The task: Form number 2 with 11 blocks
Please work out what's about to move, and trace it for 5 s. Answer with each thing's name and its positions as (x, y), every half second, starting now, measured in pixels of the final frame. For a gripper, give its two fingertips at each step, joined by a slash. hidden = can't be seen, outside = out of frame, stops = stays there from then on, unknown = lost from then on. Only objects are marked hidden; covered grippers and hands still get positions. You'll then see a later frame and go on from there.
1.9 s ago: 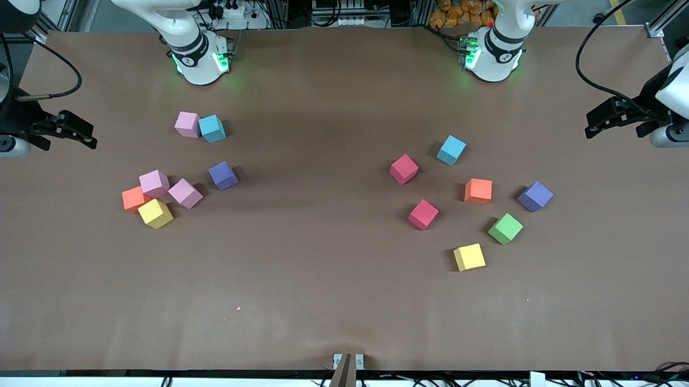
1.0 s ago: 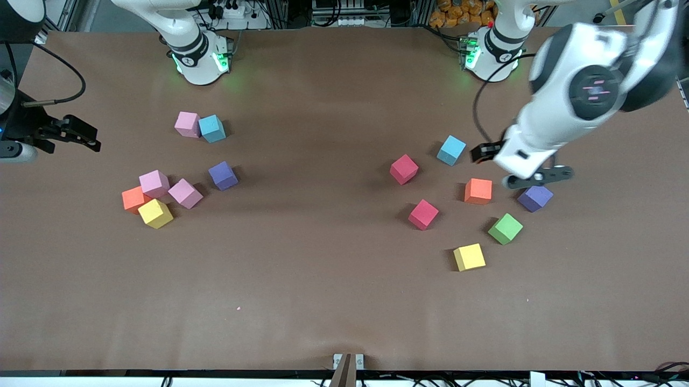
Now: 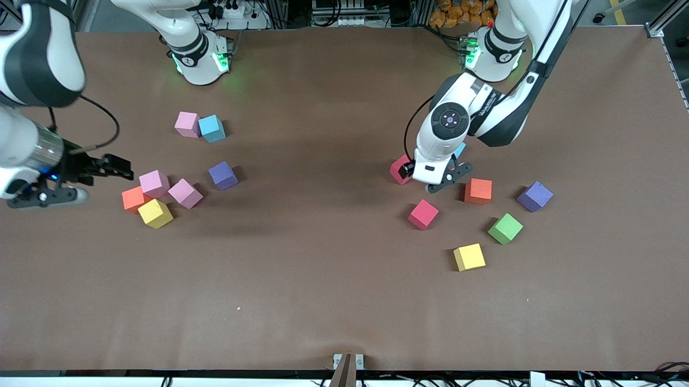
red cube: (404, 169) (404, 169) (404, 169) (405, 172) (392, 161) (375, 146) (356, 129) (346, 123) (341, 120) (341, 120) hidden
purple cube: (223, 175) (223, 175) (223, 175) (223, 175) (223, 175) (223, 175) (223, 175) (224, 176) (224, 176) (233, 171) (266, 152)
robot's left gripper: (408, 174)/(434, 159) (401, 178)/(424, 162) (397, 179)/(419, 164) (393, 177)/(415, 162) (391, 173)/(406, 165) (363, 146)/(379, 142) (350, 127)/(366, 127) (335, 119)/(351, 120) (332, 119)/(350, 119) (325, 118)/(352, 115) (345, 152)/(372, 143)
robot's right gripper: (95, 182)/(132, 177) (116, 198)/(151, 192) (155, 207)/(188, 199) (172, 214)/(202, 204) (193, 197)/(221, 186) (207, 184)/(233, 173) (209, 182)/(234, 172) (213, 181)/(234, 172) (217, 183)/(232, 176) (216, 179)/(231, 169) (260, 160)/(270, 146)

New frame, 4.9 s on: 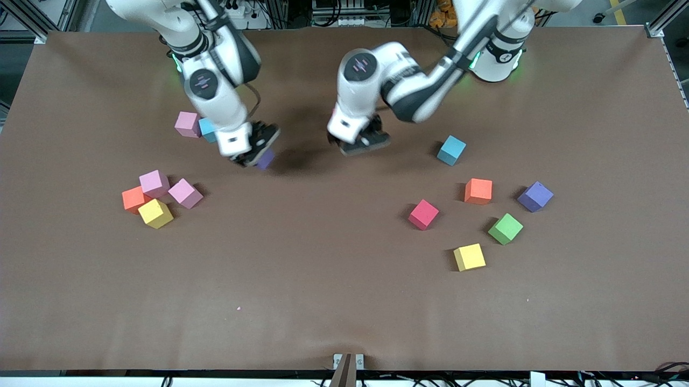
purple cube: (261, 156) (299, 132) (319, 126) stops
red cube: (423, 214) (423, 214) (423, 214) hidden (423, 214) (424, 215) (424, 215) (422, 208) (418, 195) (411, 178) (397, 159)
robot's left gripper: (339, 144)/(366, 136) (390, 201)/(414, 184) (403, 219)/(426, 202) (407, 221)/(429, 203) (410, 221)/(432, 204) (413, 220)/(430, 205) (414, 220)/(427, 207) (411, 211)/(421, 196) (409, 200)/(417, 183) (402, 179)/(406, 161) (390, 164)/(392, 146)
robot's right gripper: (252, 164)/(263, 151) (291, 140)/(297, 125) (318, 133)/(320, 118) (320, 131)/(321, 116) (320, 132)/(321, 118) (320, 133)/(321, 118) (322, 133)/(323, 119) (321, 134)/(323, 115) (319, 134)/(321, 110) (296, 133)/(300, 107) (210, 179)/(227, 154)

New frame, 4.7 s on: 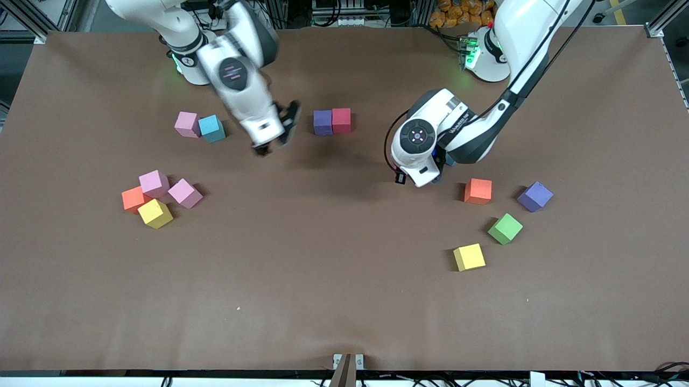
red cube: (407, 170) (389, 150) (378, 134) (373, 127) (368, 122) (365, 124) stops
pink cube: (185, 193) (185, 193) (185, 193) (185, 193) (185, 193) (186, 195) (191, 194) (195, 195) (190, 198) (197, 195) (219, 191)
robot's left gripper: (399, 173)/(403, 155) (381, 157)/(383, 140) (372, 136)/(374, 119) (367, 131)/(369, 115) (363, 128)/(366, 112) (361, 131)/(363, 116) (360, 131)/(362, 116) (358, 130)/(359, 114) (355, 126)/(357, 111) (356, 130)/(358, 106) (356, 132)/(358, 108)
robot's right gripper: (266, 153)/(275, 126) (183, 187)/(203, 163) (149, 191)/(172, 170) (164, 194)/(185, 174) (170, 197)/(190, 178) (175, 198)/(194, 180) (183, 196)/(194, 185) (186, 196)/(197, 184) (179, 200)/(191, 186) (184, 198)/(196, 184) (204, 192)/(217, 180)

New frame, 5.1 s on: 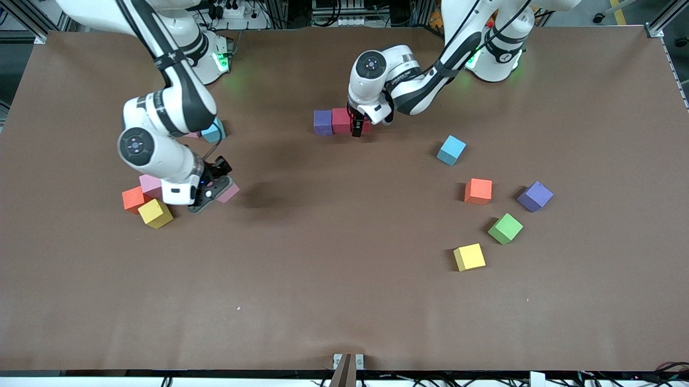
pink cube: (224, 190) (236, 187) (249, 184) (277, 174) (312, 159) (347, 145) (358, 142) stops
robot's left gripper: (355, 132)/(357, 108) (357, 134)/(359, 109) (373, 151)/(377, 125) (411, 184)/(421, 157) (454, 216)/(470, 190) (461, 237)/(485, 219) (464, 251)/(491, 238) (464, 253)/(492, 245) (465, 253)/(495, 246) (463, 258)/(492, 252) (456, 260)/(485, 254)
robot's right gripper: (212, 190)/(225, 178) (223, 186)/(238, 176) (234, 183)/(249, 174) (269, 171)/(285, 164) (306, 153)/(323, 152) (344, 138)/(360, 139) (353, 138)/(369, 140) stops

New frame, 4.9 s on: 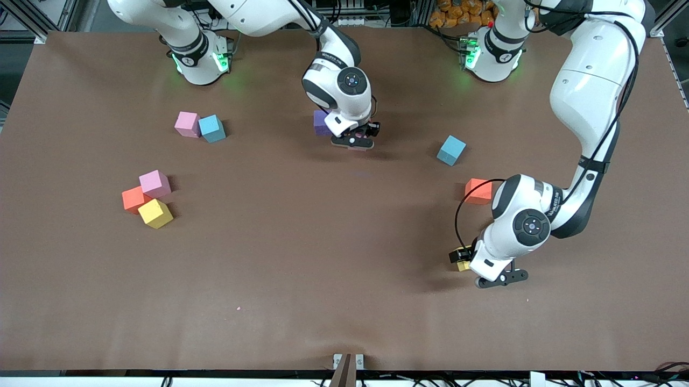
yellow cube: (469, 258) (469, 259) (468, 257) (451, 242) hidden (363, 178) (356, 169) (353, 162) (354, 159) stops
robot's left gripper: (457, 260)/(485, 254) (457, 262)/(480, 257) (463, 261)/(480, 257) (440, 245)/(457, 238) (387, 212)/(402, 205) (358, 182)/(374, 178) (347, 169)/(363, 166) (345, 161)/(361, 159) (346, 158)/(362, 157) stops
robot's right gripper: (350, 136)/(365, 137) (347, 133)/(367, 136) (348, 131)/(374, 133) (300, 147)/(331, 148) (218, 169)/(249, 164) (162, 191)/(191, 179) (126, 220)/(154, 202) (131, 226)/(158, 209) (135, 226)/(161, 209) (141, 227)/(165, 211) (150, 226)/(165, 215)

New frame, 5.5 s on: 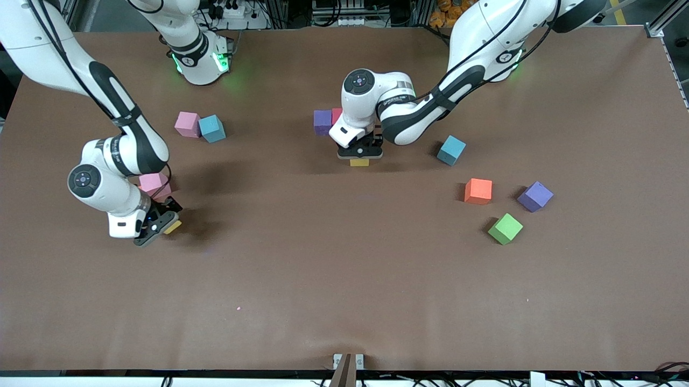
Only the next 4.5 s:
yellow cube: (165, 220) (183, 218) hidden hidden (299, 171) (326, 157) (333, 156) (337, 156) stops
robot's left gripper: (351, 154)/(367, 153) (350, 153)/(371, 152) (344, 157)/(371, 156) (351, 167)/(380, 165) (397, 195)/(424, 185) (452, 215)/(478, 200) (483, 228)/(512, 215) (500, 234)/(530, 222) stops
robot's right gripper: (162, 230)/(175, 219) (180, 227)/(193, 216) (215, 220)/(226, 208) (258, 206)/(266, 192) (301, 182)/(304, 168) (331, 165)/(331, 152) (336, 166)/(336, 153) (341, 166)/(341, 153) stops

